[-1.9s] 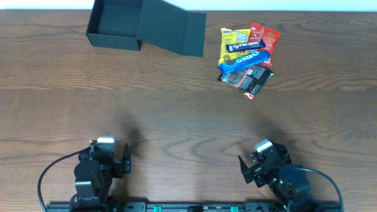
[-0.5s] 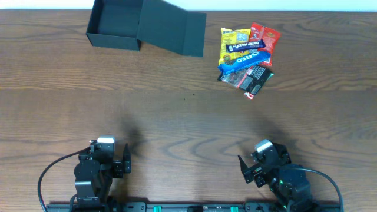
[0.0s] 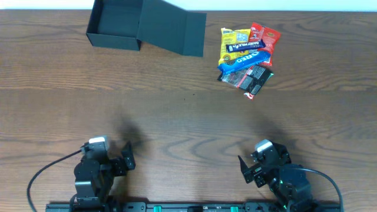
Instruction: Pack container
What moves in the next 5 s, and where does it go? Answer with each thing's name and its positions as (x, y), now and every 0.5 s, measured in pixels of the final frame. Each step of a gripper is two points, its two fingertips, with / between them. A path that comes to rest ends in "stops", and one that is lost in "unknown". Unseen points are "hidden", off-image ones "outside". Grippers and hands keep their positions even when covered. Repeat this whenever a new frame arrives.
dark green box with hinged lid: (144, 25) (144, 25) (144, 25) (144, 25) (144, 25) (144, 26) (142, 31) (142, 38) (141, 42) stops
robot's left gripper: (102, 145)/(129, 143) (107, 145)/(126, 135) (102, 125)/(128, 120) (95, 68)/(124, 65) (96, 29)/(123, 28) (97, 19)/(121, 18) (103, 40)/(126, 40) (108, 54)/(132, 54) (82, 29)/(110, 30) (56, 40)/(83, 36) (76, 45)/(99, 42)

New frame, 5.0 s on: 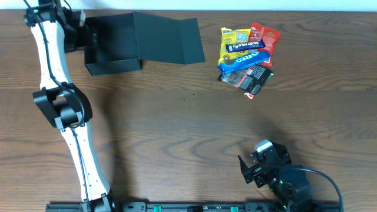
dark green box with hinged lid: (141, 42) (141, 42) (138, 39) (137, 37) (146, 32) (143, 44) (137, 61) (148, 59) stops
robot's left gripper: (76, 45)/(99, 42) (88, 55)/(100, 52) (92, 62)/(92, 62) (92, 66)/(92, 66) (108, 46)/(109, 46) (92, 81)/(92, 81) (122, 102)/(122, 102) (145, 100)/(145, 99) (146, 112)/(156, 87) (109, 60)/(140, 57) (100, 67)/(125, 76)

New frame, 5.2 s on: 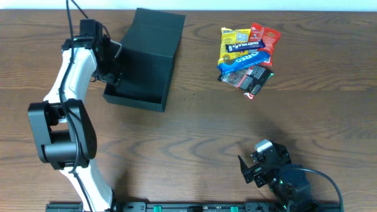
dark green box with hinged lid: (146, 62) (155, 62) (163, 63) (171, 63) (178, 65) (183, 67) stops
robot's left gripper: (98, 71)/(119, 78) (113, 79)/(116, 80) (126, 82)/(127, 82) (144, 88)/(145, 88) (152, 91)/(152, 91) (154, 91)/(156, 92) (141, 71)/(167, 77) (105, 17)/(136, 23) (105, 17)/(135, 23) (109, 19)/(138, 25) (109, 21)/(138, 27)
robot's right gripper: (240, 157)/(267, 141) (240, 157)/(267, 141) (240, 157)/(267, 141) (240, 157)/(267, 141) (240, 157)/(267, 141) (240, 157)/(267, 141) (240, 157)/(267, 141) (240, 157)/(267, 141) (235, 141)/(262, 127) (248, 126)/(262, 129) (242, 86)/(265, 99)

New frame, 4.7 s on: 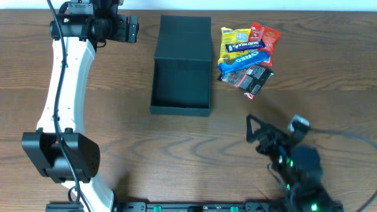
blue Oreo pack: (244, 62) (244, 62) (244, 62) (244, 62) (243, 62) (243, 62) (243, 60) (242, 54) (213, 57) (183, 71) (177, 82)
robot's left gripper: (109, 20)/(138, 26) (110, 25)/(138, 30) (110, 29)/(138, 35) (110, 30)/(138, 35) (110, 30)/(138, 35) (110, 30)/(138, 35) (110, 29)/(138, 34) (110, 28)/(138, 34) (105, 28)/(134, 34) (77, 34)/(107, 36) (79, 36)/(109, 38)
robot's right gripper: (249, 116)/(266, 124) (235, 69)/(260, 83) (233, 54)/(255, 70) (235, 47)/(254, 65) (235, 55)/(250, 69) (237, 58)/(247, 68) (237, 59)/(245, 66) (239, 48)/(247, 53) (207, 54)/(216, 55) (175, 66)/(186, 64) (168, 72)/(189, 68)

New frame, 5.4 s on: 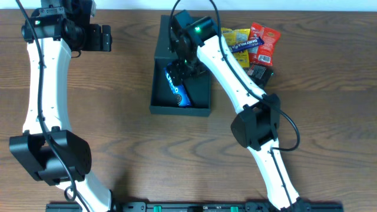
blue Oreo pack: (177, 86) (177, 86) (178, 87) (180, 88) (182, 85) (184, 87) (184, 91) (185, 91) (185, 90) (185, 86) (184, 81)
robot's right gripper: (174, 84)/(196, 75) (171, 95)/(191, 81) (171, 95)/(188, 81) (176, 95)/(185, 86) (183, 90)/(189, 82) (183, 94)/(188, 81) (181, 97)/(185, 80) (182, 97)/(185, 81) (184, 96)/(187, 83) (184, 91)/(186, 79) (182, 86)/(182, 74)

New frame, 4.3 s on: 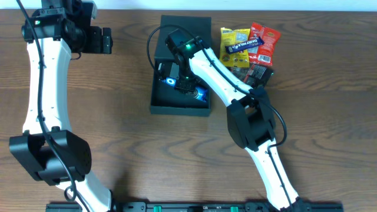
blue Oreo pack: (185, 88) (184, 83) (184, 77) (183, 74) stops
red snack packet: (263, 44) (263, 44) (263, 44) (263, 44) (263, 44) (263, 44) (263, 44) (263, 44) (262, 44) (262, 44) (265, 34)
robot's right gripper: (183, 92)/(186, 81) (182, 88)/(184, 76) (184, 82)/(184, 69) (186, 85)/(187, 64) (185, 61)/(200, 31) (226, 28)/(254, 20) (255, 36)/(282, 37) (261, 45)/(283, 49) (255, 49)/(276, 51) (260, 52)/(264, 52) (266, 54)/(267, 54)

